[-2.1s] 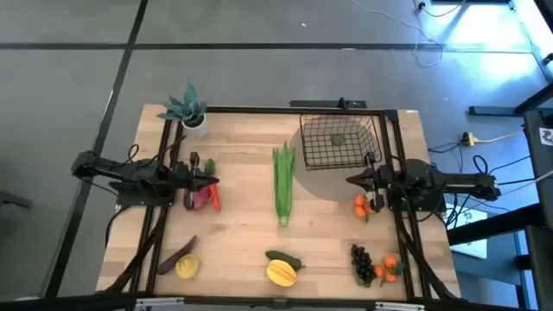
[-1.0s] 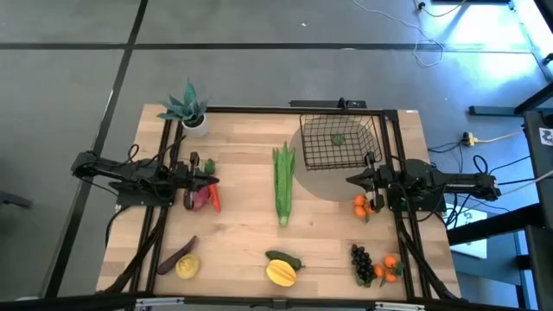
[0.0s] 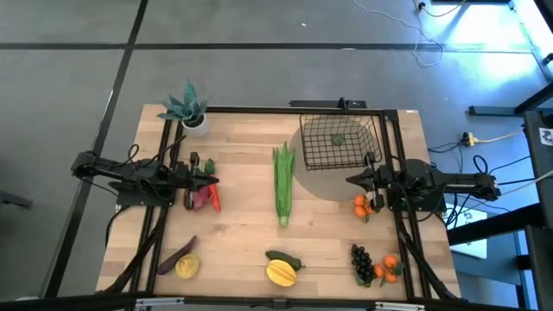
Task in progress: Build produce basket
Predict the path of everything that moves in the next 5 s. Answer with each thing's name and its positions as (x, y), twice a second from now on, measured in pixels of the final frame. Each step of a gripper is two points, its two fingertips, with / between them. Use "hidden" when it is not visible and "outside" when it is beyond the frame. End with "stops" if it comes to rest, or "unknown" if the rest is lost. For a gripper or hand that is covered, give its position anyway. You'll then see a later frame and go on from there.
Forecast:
robot's left gripper: (219, 181)/(219, 181) (212, 167)/(212, 167) (213, 163)/(213, 163) (204, 174)/(204, 174) (206, 174)/(206, 174) (196, 178)/(200, 180) (199, 172)/(206, 173) (199, 170)/(206, 171) (194, 170)/(200, 171) stops
robot's right gripper: (347, 180)/(347, 180) (347, 180)/(347, 180) (347, 180)/(347, 180) (354, 174)/(354, 174) (348, 162)/(348, 162) (344, 161)/(344, 161) stops

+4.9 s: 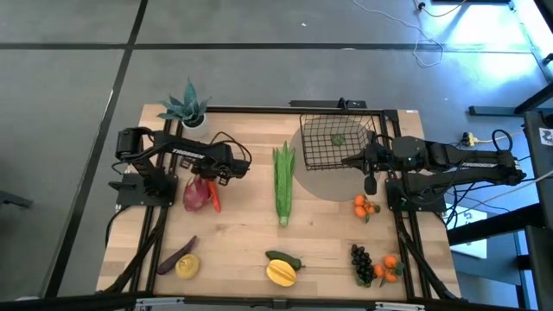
pink radish with green stems: (197, 194) (194, 192) (206, 184) (222, 168) (266, 143) (297, 130) (310, 130) (313, 131) (314, 131) (315, 130) (323, 130)
robot's left gripper: (194, 170)/(197, 172) (192, 172)/(192, 172) (197, 169)/(197, 169) (226, 146)/(226, 146) (276, 114)/(276, 114) (314, 109)/(314, 109) (324, 116)/(324, 116) (325, 118)/(325, 118) (325, 118)/(325, 118) (323, 114)/(324, 115) (315, 109)/(319, 114)
robot's right gripper: (342, 162)/(342, 162) (342, 162)/(342, 161) (342, 162)/(342, 162) (340, 159)/(340, 159) (336, 153)/(336, 152) (333, 137)/(337, 130) (334, 123)/(339, 116) (327, 123)/(332, 116) (324, 122)/(325, 121) stops

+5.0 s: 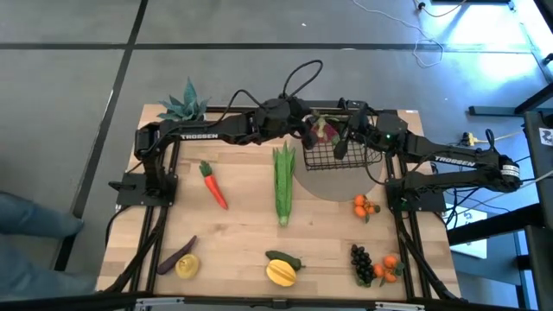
pink radish with green stems: (323, 130) (328, 118) (353, 127) (356, 134) (356, 136) (356, 136) (356, 136) (340, 149) (334, 153) stops
robot's left gripper: (315, 109)/(319, 114) (308, 112)/(311, 118) (296, 120)/(299, 127) (296, 121)/(299, 128) (296, 121)/(299, 128) (295, 122)/(298, 128) (295, 122)/(298, 128) (292, 124)/(295, 130) (284, 128)/(287, 134) stops
robot's right gripper: (326, 118)/(326, 118) (339, 110)/(339, 110) (363, 116)/(363, 116) (364, 123)/(364, 123) (365, 125)/(365, 125) (362, 124)/(367, 123) (369, 113)/(375, 113) (344, 118)/(347, 115) (339, 140)/(341, 136) (336, 143)/(339, 140) (335, 146)/(338, 142)

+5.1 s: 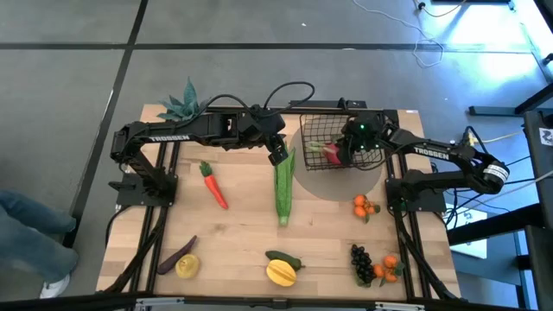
pink radish with green stems: (331, 152) (331, 151) (333, 153) (334, 153) (334, 153) (333, 149) (330, 131) (330, 120) (323, 116) (315, 124) (313, 132)
robot's right gripper: (335, 146)/(337, 143) (335, 139)/(335, 139) (333, 139)/(334, 138) (338, 143)/(341, 139) (337, 146)/(340, 141) (336, 140)/(336, 140) (328, 119)/(328, 119) (328, 110)/(328, 110) (329, 101)/(329, 101) (321, 113)/(321, 113) (321, 123)/(321, 123)

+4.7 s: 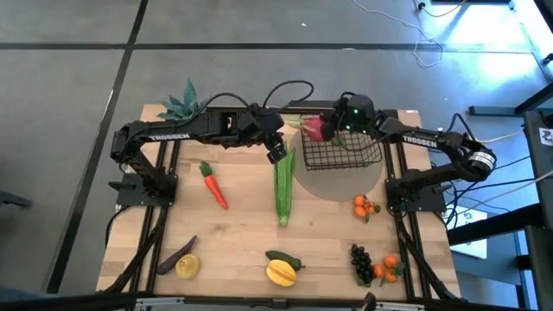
pink radish with green stems: (313, 129) (314, 134) (316, 140) stops
robot's left gripper: (281, 127)/(284, 133) (281, 125)/(284, 131) (281, 125)/(284, 131) (281, 125)/(284, 131) (281, 126)/(284, 131) (281, 126)/(284, 131) (280, 126)/(284, 131) (280, 126)/(284, 131) (281, 126)/(284, 131) (277, 128)/(281, 133) (229, 163)/(236, 165)
robot's right gripper: (320, 117)/(320, 117) (322, 126)/(322, 126) (322, 129)/(323, 127) (320, 127)/(324, 123) (320, 141)/(321, 135) (313, 144)/(314, 138) (310, 140)/(311, 134) (310, 140)/(312, 134) (312, 136)/(312, 136) (314, 128)/(314, 128) (321, 136)/(321, 136)

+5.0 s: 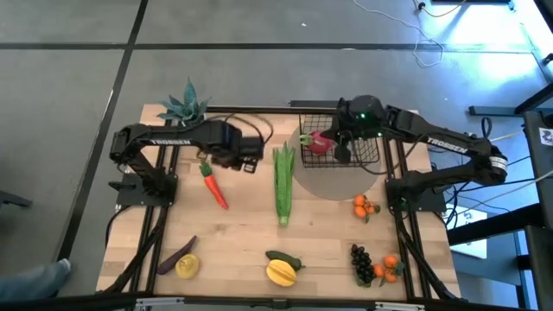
orange carrot: (213, 185) (213, 185) (213, 185) (211, 184) (210, 180) (211, 177) (228, 172) (255, 166) (296, 136) (311, 125) (313, 124)
robot's left gripper: (229, 163)/(236, 165) (215, 185)/(221, 185) (209, 198)/(215, 196) (213, 200)/(218, 197) (213, 199)/(218, 197) (213, 197)/(218, 196) (219, 198)/(219, 198) (248, 183)/(248, 184) (284, 149)/(284, 149) (298, 136)/(298, 136) (300, 133)/(300, 133)
robot's right gripper: (321, 136)/(321, 136) (320, 140)/(320, 140) (320, 141)/(320, 141) (320, 141)/(320, 141) (320, 141)/(320, 141) (320, 140)/(320, 140) (320, 140)/(320, 140) (328, 135)/(328, 135) (337, 131)/(337, 131) (341, 123)/(341, 123) (333, 130)/(337, 122)

